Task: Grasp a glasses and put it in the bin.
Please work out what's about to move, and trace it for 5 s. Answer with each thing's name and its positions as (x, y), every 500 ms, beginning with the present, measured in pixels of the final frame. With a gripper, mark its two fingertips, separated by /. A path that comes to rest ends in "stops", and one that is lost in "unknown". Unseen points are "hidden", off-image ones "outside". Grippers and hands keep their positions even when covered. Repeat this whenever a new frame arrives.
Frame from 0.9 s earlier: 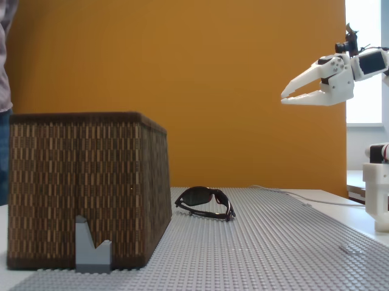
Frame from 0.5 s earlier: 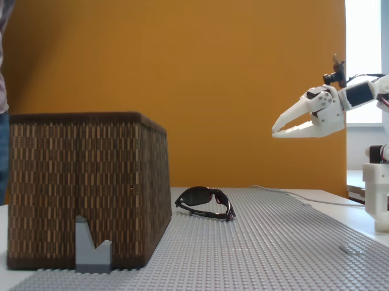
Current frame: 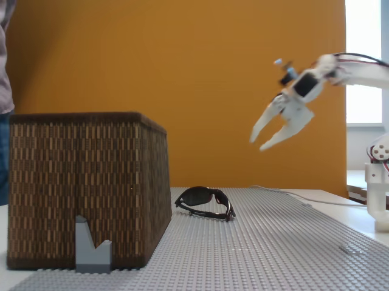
black sunglasses: (205, 203) (205, 203) (208, 203) (209, 197) (211, 157) (197, 114) (167, 108) hidden hidden hidden hidden
gripper: (259, 147)/(254, 142) (247, 183)/(230, 176) (234, 198)/(213, 189) (234, 202)/(234, 202) (231, 162)/(231, 162) (229, 111)/(229, 111) (184, 120)/(184, 120) (160, 126)/(160, 126) (149, 122)/(138, 105) (216, 34)/(211, 15) outside

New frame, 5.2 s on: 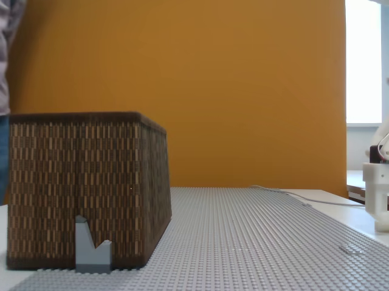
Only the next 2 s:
gripper: outside outside (251, 70)/(245, 53) (265, 122)/(256, 108) (272, 128)/(265, 113)

